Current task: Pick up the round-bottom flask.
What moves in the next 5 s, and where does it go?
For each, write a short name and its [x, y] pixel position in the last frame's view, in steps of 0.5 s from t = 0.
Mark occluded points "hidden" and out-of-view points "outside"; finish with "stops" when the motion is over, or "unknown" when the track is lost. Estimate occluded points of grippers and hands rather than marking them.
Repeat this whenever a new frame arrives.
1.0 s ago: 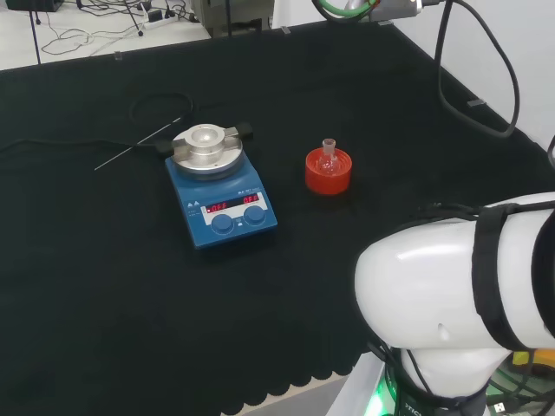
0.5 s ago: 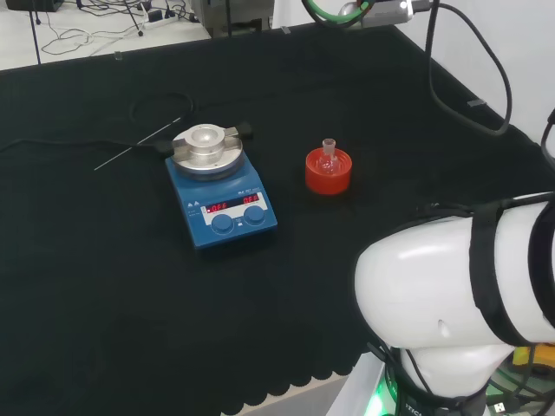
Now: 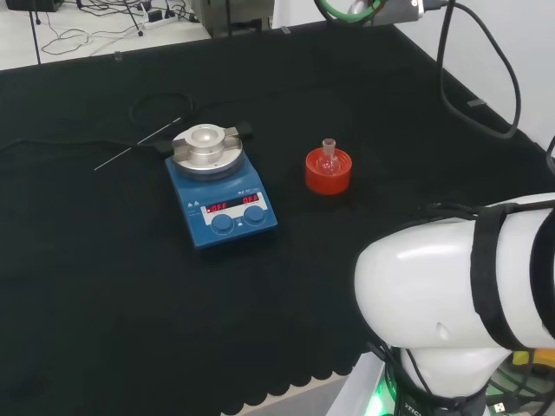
robot's hand: outside outside [346, 9] [350, 41] [340, 80] [330, 104] [328, 118] [329, 136] [330, 140] [329, 143] [330, 150]

